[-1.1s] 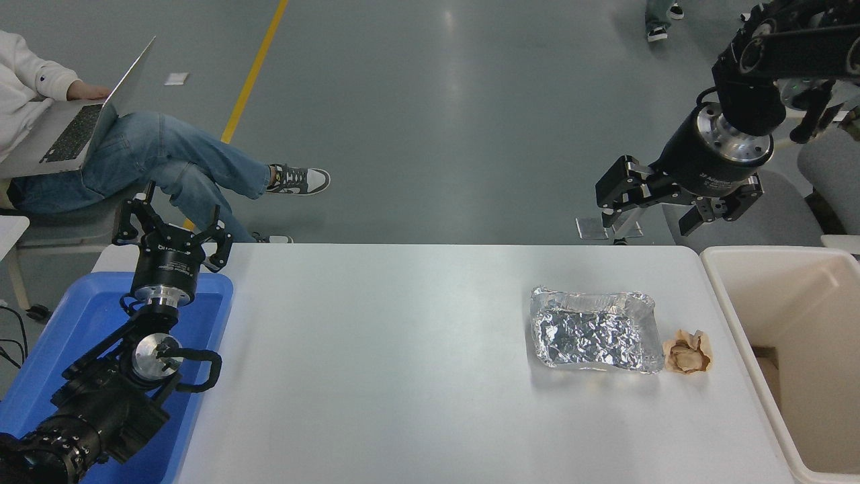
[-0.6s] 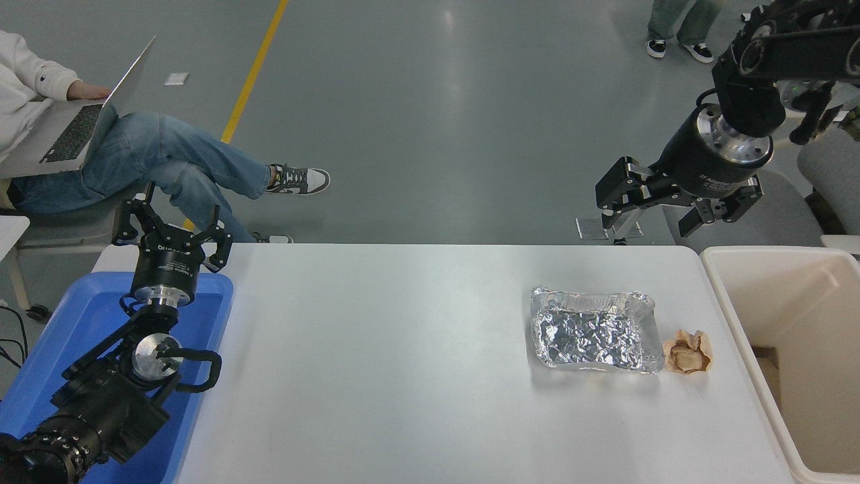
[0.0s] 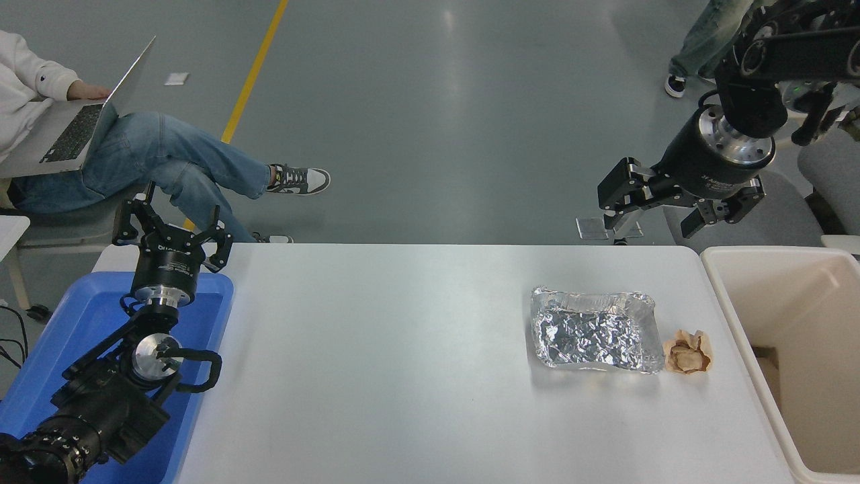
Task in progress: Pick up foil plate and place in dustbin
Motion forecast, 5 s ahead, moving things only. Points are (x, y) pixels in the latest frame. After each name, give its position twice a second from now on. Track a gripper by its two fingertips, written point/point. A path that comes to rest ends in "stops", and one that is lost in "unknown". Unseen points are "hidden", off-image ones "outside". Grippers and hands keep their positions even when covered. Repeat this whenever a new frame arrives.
aluminium foil tray: (595, 331) (595, 331) (595, 331) (595, 331) (595, 331) (596, 330) (598, 328) (596, 323) (584, 325) (555, 303) (554, 208)
crumpled brown paper ball: (688, 352) (688, 352) (688, 352) (688, 352) (688, 353) (687, 358) (682, 368) stops
robot's right gripper: (613, 221)/(684, 229) (620, 231)/(691, 242) (626, 275)/(689, 284) (645, 313)/(695, 308) (640, 324)/(686, 321) (642, 333)/(672, 332) (653, 342)/(653, 342) (652, 335)/(652, 335) (646, 343)/(646, 343) (619, 309)/(619, 309) (625, 229)/(625, 229)

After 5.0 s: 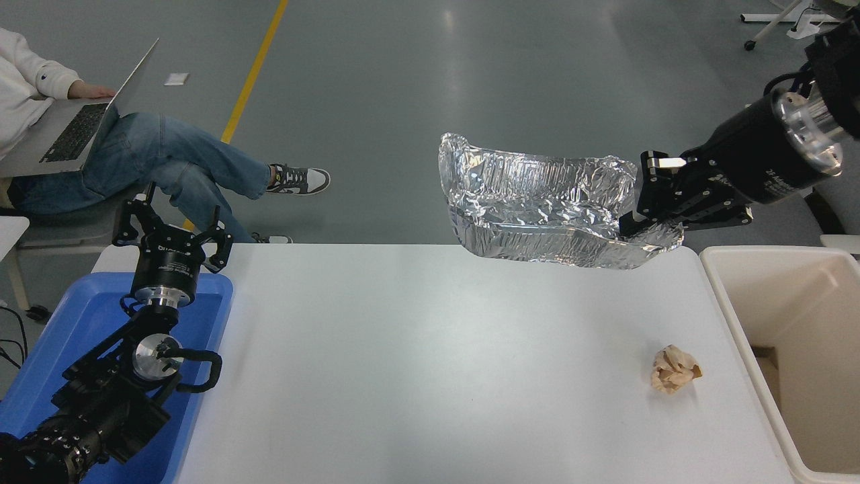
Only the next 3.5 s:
aluminium foil tray: (554, 206) (642, 181) (820, 148) hidden (852, 293) (845, 326) (818, 386) (771, 387)
robot's right gripper: (625, 228)/(625, 228) (734, 195)/(734, 195) outside outside outside outside outside outside

